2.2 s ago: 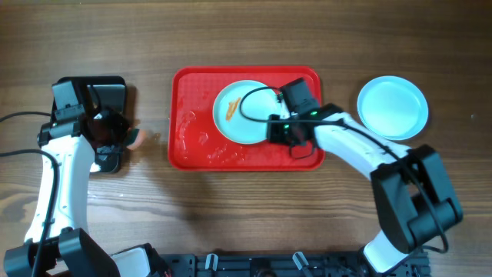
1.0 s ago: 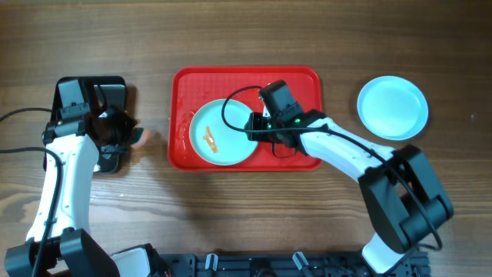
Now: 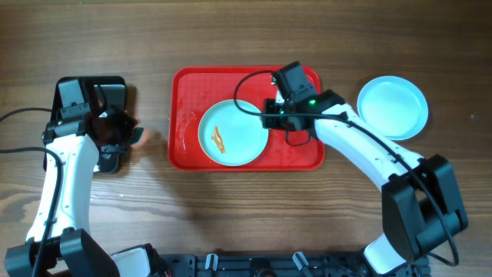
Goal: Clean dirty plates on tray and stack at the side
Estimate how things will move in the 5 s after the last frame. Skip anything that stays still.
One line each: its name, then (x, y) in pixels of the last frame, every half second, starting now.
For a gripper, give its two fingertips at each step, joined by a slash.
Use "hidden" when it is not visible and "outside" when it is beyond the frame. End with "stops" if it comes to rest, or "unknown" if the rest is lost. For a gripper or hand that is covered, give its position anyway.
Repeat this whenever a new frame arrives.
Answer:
orange and green sponge: (138, 136) (144, 135) (151, 133) (158, 133) (192, 129) (214, 133) (230, 139) (231, 142) (224, 144) (207, 137) (207, 130)
robot's left gripper: (126, 124)/(126, 124) (132, 123)/(132, 122) (139, 120)/(140, 120) (147, 119)/(147, 119) (187, 117)/(187, 117) (222, 121)/(222, 121) (236, 127)/(236, 127) (227, 132)/(227, 132) (219, 132)/(219, 132) (196, 126)/(196, 126) (201, 116)/(201, 116)
robot's right gripper: (265, 117)/(277, 118) (266, 120)/(277, 121) (263, 128)/(270, 129) (264, 130)/(264, 130) (261, 130)/(261, 130) (261, 131)/(261, 131) (261, 131)/(261, 131) (259, 132)/(259, 132) stops

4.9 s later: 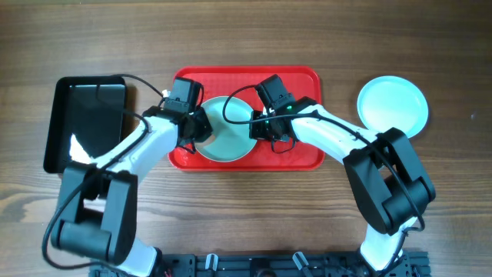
orange and green sponge: (204, 133) (218, 117) (224, 124) (219, 132) (210, 139) (205, 146) (209, 147) (214, 149) (208, 143) (203, 139) (211, 134)
robot's left gripper: (199, 121)/(199, 121) (215, 107)/(215, 107) (223, 115)/(223, 115) (200, 120)/(200, 120) (200, 136)/(200, 136) (197, 137)/(197, 137) (212, 132)/(213, 132) (219, 138)/(219, 138) (193, 137)/(194, 137) (188, 116)/(188, 115) (198, 106)/(199, 106)

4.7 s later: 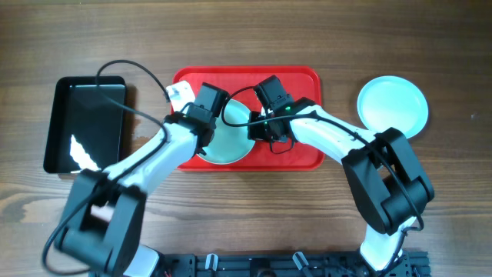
light blue plate: (221, 131) (221, 131) (221, 131) (221, 131) (221, 131) (245, 130) (291, 92) (309, 85) (295, 78) (299, 76) (311, 78)
orange and green sponge: (201, 137) (218, 132) (221, 143) (199, 135) (184, 117) (198, 123) (216, 129) (221, 127) (222, 129) stops
robot's left gripper: (186, 110)/(186, 110) (213, 117)/(213, 117) (215, 131)/(216, 131) (190, 128)/(190, 128) (174, 98)/(174, 98) (190, 109)/(190, 109) (211, 114)/(211, 114) (218, 112)/(218, 112) stops
robot's right gripper: (255, 133)/(255, 133) (255, 133)/(255, 133) (255, 133)/(255, 133) (253, 134)/(254, 134) (254, 133)/(255, 133) (280, 131)/(280, 131) (329, 87)/(329, 87) (337, 74)/(337, 74) (315, 67)/(315, 67) (313, 65)/(313, 65) (342, 74)/(342, 74)

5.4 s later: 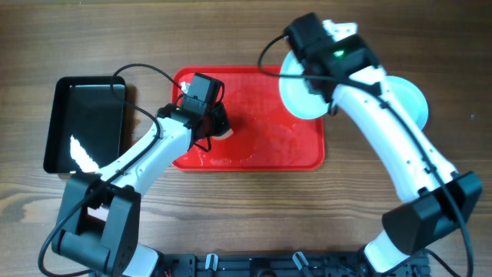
light blue plate: (310, 82) (388, 73) (404, 99) (407, 95) (392, 107) stops
orange and green sponge: (222, 130) (222, 130) (222, 130) (222, 130) (222, 130) (222, 130) (161, 122) (100, 114) (98, 104) (105, 115) (104, 119)
robot's left gripper: (218, 115)/(219, 115) (218, 115)/(218, 115) (218, 115)/(218, 115) (219, 114)/(219, 114) (219, 114)/(219, 114) (219, 114)/(219, 114) (176, 101)/(176, 101) (84, 92)/(84, 92) (90, 100)/(91, 98) (97, 112)/(99, 103) (86, 97)/(87, 94)
robot's right gripper: (348, 76)/(349, 76) (429, 93)/(429, 93) (436, 121)/(436, 122) (435, 119)/(435, 119) (420, 121)/(432, 134) (398, 106)/(410, 123) (302, 108)/(332, 120) (267, 139)/(299, 146) (267, 143)/(299, 150) stops

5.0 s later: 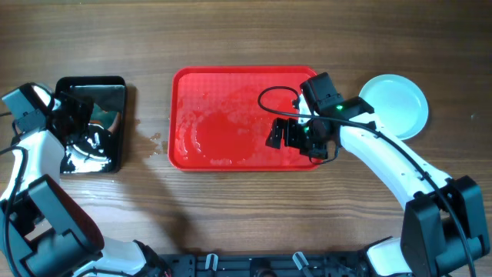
orange and green sponge: (104, 119) (107, 123) (103, 126) (97, 131) (97, 129) (99, 129) (100, 128) (101, 127) stops
robot's left gripper: (86, 97)/(87, 94) (107, 102)/(107, 101) (92, 113)/(92, 113) (81, 130)/(81, 130) (83, 123)/(83, 123) (89, 123)/(89, 123) (77, 114)/(77, 114) (81, 130)/(81, 130) (75, 107)/(75, 107) (89, 121)/(89, 121) (75, 112)/(75, 112)

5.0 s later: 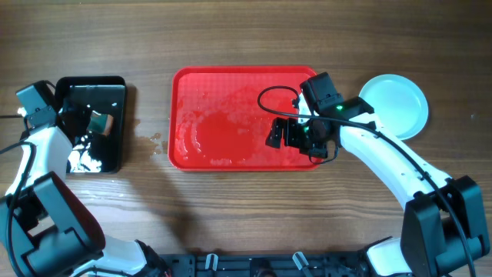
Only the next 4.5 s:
robot's left gripper: (75, 112)/(75, 112) (83, 127)/(83, 127) (66, 111)/(66, 111) (79, 122)/(79, 122) (71, 102)/(71, 102) (97, 125)/(97, 125) (93, 120)/(93, 120) (85, 154)/(106, 119) (91, 165)/(111, 129) (84, 165)/(105, 129)
robot's right gripper: (268, 143)/(300, 150) (268, 142)/(300, 150) (268, 143)/(300, 150) (268, 143)/(300, 150) (269, 144)/(301, 152) (268, 143)/(301, 151) (269, 144)/(301, 151) (266, 145)/(297, 154) (273, 135)/(304, 145) (270, 119)/(300, 127)

